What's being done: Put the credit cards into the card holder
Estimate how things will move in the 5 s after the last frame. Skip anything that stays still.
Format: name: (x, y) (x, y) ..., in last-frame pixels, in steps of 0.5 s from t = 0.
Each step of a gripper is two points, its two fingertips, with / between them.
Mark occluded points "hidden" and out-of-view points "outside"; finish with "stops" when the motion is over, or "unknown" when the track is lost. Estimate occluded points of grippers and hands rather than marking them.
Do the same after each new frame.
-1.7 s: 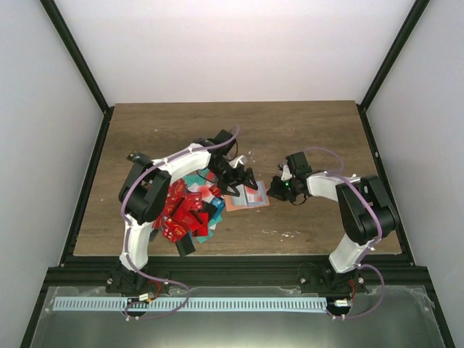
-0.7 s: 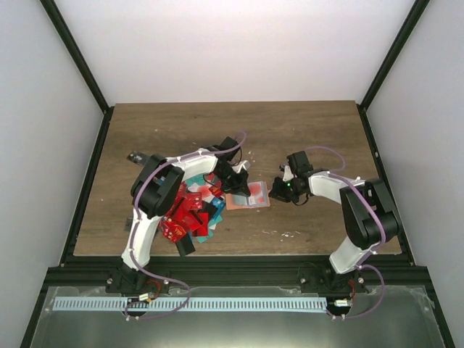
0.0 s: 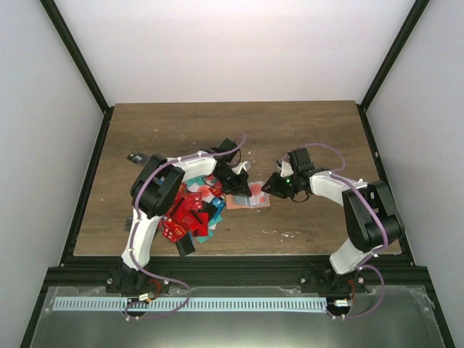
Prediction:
robot's left gripper: (250, 196)/(250, 196) (250, 196)/(250, 196) (250, 196)/(250, 196) (250, 196)/(250, 196) (250, 197)/(250, 197) (249, 197)/(250, 197) (241, 187)/(245, 186) (210, 175)/(215, 174) (179, 173)/(190, 171) (167, 204)/(173, 202) (172, 204)/(173, 203)
robot's right gripper: (262, 189)/(267, 191) (260, 191)/(266, 194) (260, 194)/(266, 196) (261, 195)/(268, 197) (258, 193)/(264, 196) (253, 193)/(259, 195) (246, 188)/(252, 190) (226, 193)/(232, 195) (226, 186)/(232, 187) (204, 196)/(212, 198) (190, 207)/(198, 211)

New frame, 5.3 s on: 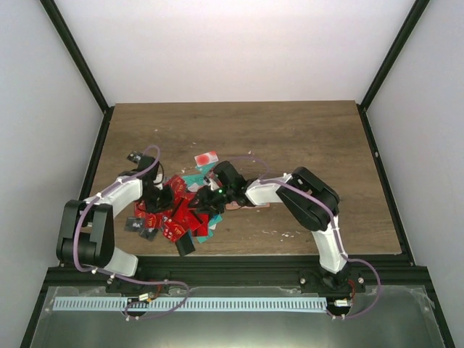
red card with black stripe: (182, 209) (182, 209) (185, 205) (203, 185) (221, 165) (239, 164) (239, 172) (239, 172) (239, 171) (243, 176) (247, 188)
robot's left gripper: (173, 207)/(174, 206) (174, 206)/(175, 206) (177, 206)/(178, 205) (170, 195)/(173, 193) (150, 175)/(174, 167) (161, 168)/(181, 160) (202, 162)/(210, 159) (225, 167)/(228, 166) (234, 171)/(234, 171) (236, 175)/(236, 175) (247, 186)/(247, 186)
robot's right gripper: (188, 207)/(195, 212) (182, 206)/(189, 212) (183, 208)/(186, 210) (188, 208)/(188, 208) (211, 169)/(211, 169) (241, 167)/(241, 167) (240, 176)/(240, 176) (241, 176)/(241, 176) (241, 176)/(241, 176) (255, 181)/(259, 182) (263, 186)/(268, 189)

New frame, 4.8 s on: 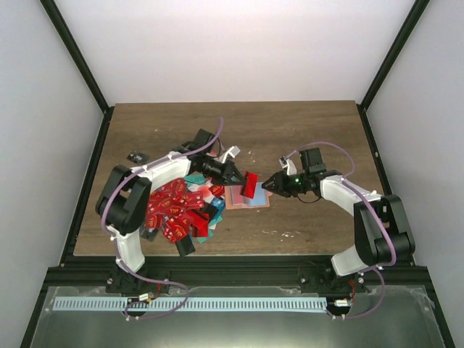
red card with black stripe: (249, 185) (245, 195) (245, 196) (246, 194) (248, 193) (249, 192) (252, 192) stops
robot's left gripper: (245, 183)/(245, 183) (243, 193)/(243, 193) (242, 193)/(242, 193) (244, 192)/(244, 192) (246, 191)/(246, 191) (248, 190)/(248, 190) (252, 190)/(252, 190) (253, 192)/(253, 192) (251, 194)/(256, 192) (244, 194)/(252, 192) (247, 191)/(248, 191)
robot's right gripper: (262, 186)/(267, 188) (264, 191)/(267, 193) (264, 195)/(265, 196) (263, 196)/(265, 196) (264, 196)/(265, 197) (265, 196)/(266, 197) (265, 197)/(265, 197) (264, 197)/(264, 197) (264, 198)/(264, 198) (264, 194)/(265, 194) (263, 192)/(265, 193)

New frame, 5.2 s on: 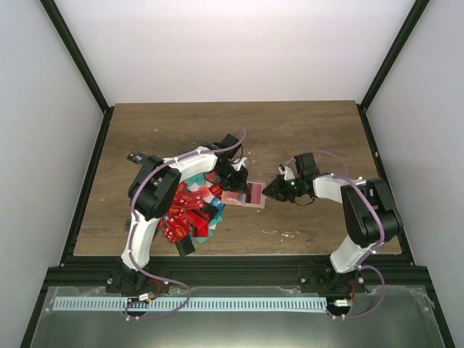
red card with black stripe: (254, 194) (253, 193) (253, 193) (251, 193) (249, 192) (235, 191) (235, 191) (235, 191) hidden hidden hidden
robot's left gripper: (247, 192)/(247, 192) (246, 195)/(246, 195) (246, 195)/(246, 195) (245, 195)/(245, 195) (233, 178)/(237, 177) (191, 179)/(199, 177) (171, 197)/(180, 194) (177, 200)/(183, 198) (183, 197)/(187, 195) stops
robot's right gripper: (263, 192)/(264, 194) (260, 191)/(263, 193) (258, 190)/(261, 193) (251, 190)/(254, 192) (249, 189)/(252, 192) (205, 168)/(210, 171) (202, 177)/(208, 180) (196, 198)/(203, 201) (198, 202)/(205, 206) (197, 204)/(203, 207) (199, 206)/(201, 207)

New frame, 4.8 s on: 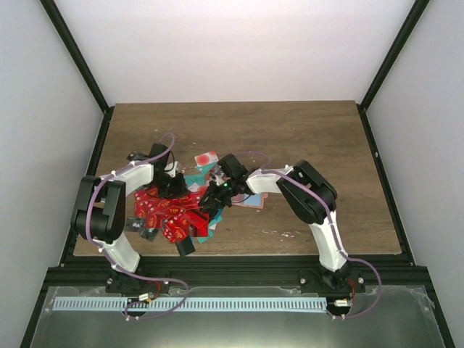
robot's left gripper: (184, 195)/(188, 194) (184, 195)/(188, 193) (183, 178)/(188, 176) (182, 174)/(188, 171) (182, 174)/(189, 170) (187, 179)/(194, 173) (192, 180)/(197, 167) (196, 177)/(199, 166) (197, 171)/(197, 171) (193, 175)/(193, 175) (184, 191)/(184, 191)
robot's right gripper: (199, 205)/(202, 207) (200, 206)/(200, 206) (205, 202)/(206, 202) (212, 200)/(212, 200) (215, 199)/(215, 199) (222, 191)/(223, 191) (211, 183)/(212, 183) (208, 183)/(208, 183) (207, 185)/(207, 185) (207, 187)/(208, 186) (201, 204)/(207, 199)

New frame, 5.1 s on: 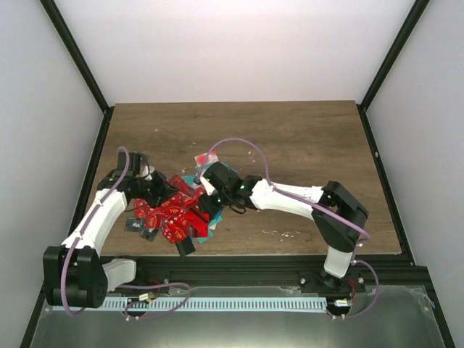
red card with black stripe: (181, 186) (188, 166) (198, 150) (203, 145) (207, 147) (221, 156) (225, 162) (225, 163) (226, 164) (236, 175) (243, 184)
robot's left gripper: (179, 190)/(179, 190) (179, 170)/(179, 170) (189, 153)/(189, 153) (193, 151)/(193, 151) (192, 155)/(195, 151) (191, 158)/(197, 154) (214, 162)/(217, 160) (219, 164)/(221, 163) (225, 166)/(225, 166) (234, 175)/(234, 175) (243, 184)/(243, 184)
robot's right gripper: (198, 206)/(205, 200) (210, 186)/(220, 186) (208, 167)/(212, 174) (204, 152)/(205, 156) (205, 152)/(205, 152) (223, 163)/(223, 163) (227, 169)/(228, 169) (227, 170)/(227, 170) (228, 170)/(229, 170) (257, 172)/(263, 175) (261, 188)/(265, 191)

